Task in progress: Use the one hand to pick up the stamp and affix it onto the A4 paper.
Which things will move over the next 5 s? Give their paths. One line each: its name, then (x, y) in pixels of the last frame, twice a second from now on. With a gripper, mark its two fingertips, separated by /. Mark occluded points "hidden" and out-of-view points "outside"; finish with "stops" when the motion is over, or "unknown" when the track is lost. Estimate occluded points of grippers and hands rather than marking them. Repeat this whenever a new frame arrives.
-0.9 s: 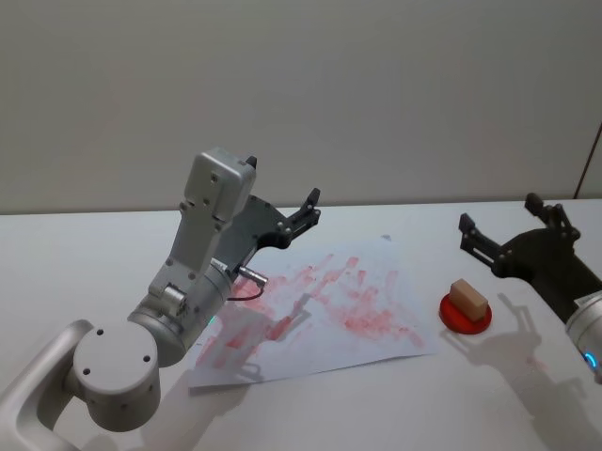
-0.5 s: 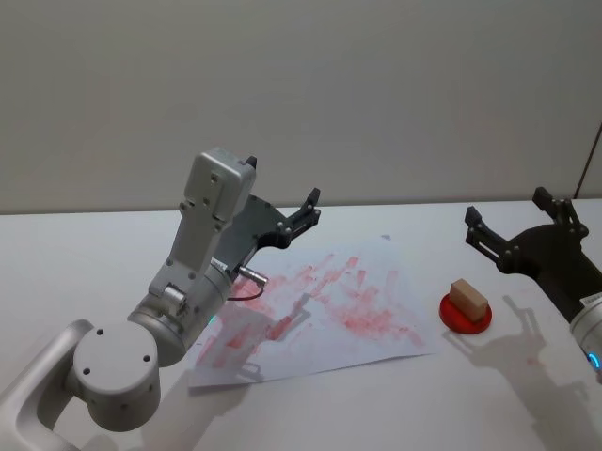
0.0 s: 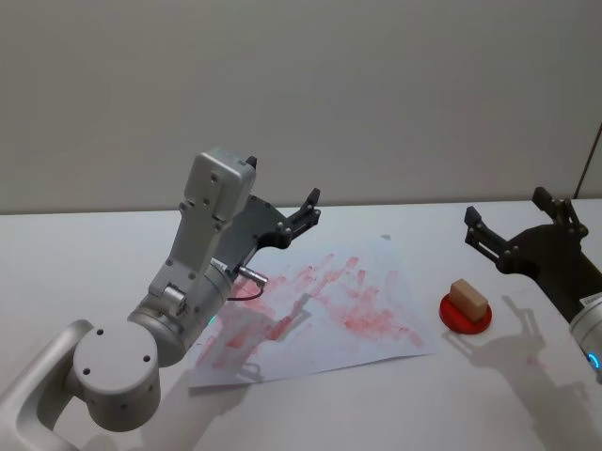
wooden block stamp: (468, 300) (468, 300) (468, 300) (468, 300) (467, 299) (462, 295) (459, 293) (459, 293) (457, 291) (453, 285) (449, 279)
round red ink pad: (466, 313) (466, 313) (466, 313) (466, 313) (465, 312) (461, 308) (458, 305) stops
robot's right gripper: (470, 215)/(533, 196) (477, 233)/(540, 216) (487, 279)/(547, 265) (460, 303)/(513, 286) (430, 304)/(478, 283) (419, 302)/(465, 278) (416, 305)/(463, 280) (417, 305)/(464, 282) (422, 302)/(464, 282) (433, 297)/(455, 287) (439, 294)/(450, 288)

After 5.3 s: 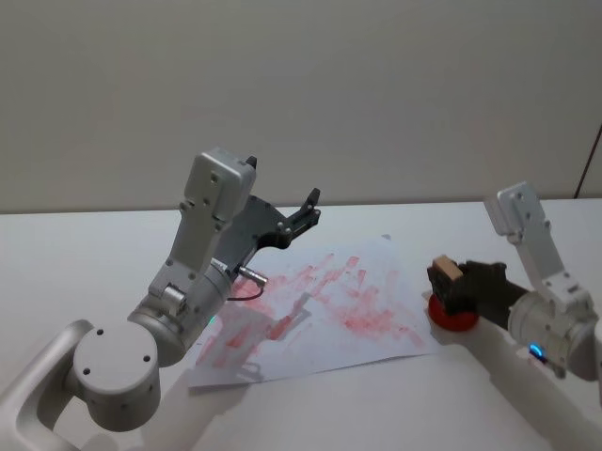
wooden block stamp: (447, 275) (410, 250) (379, 257) (366, 288) (363, 299) (370, 272) (386, 242) (412, 257) (437, 273) (451, 285) (447, 292)
robot's right gripper: (435, 278)/(446, 272) (398, 242)/(409, 235) (360, 256)/(369, 248) (351, 293)/(360, 286) (350, 308)/(359, 300) (348, 275)/(357, 266) (376, 237)/(386, 228) (429, 253)/(440, 246) (442, 274)/(453, 267) (435, 286)/(446, 280) (425, 293)/(445, 282)

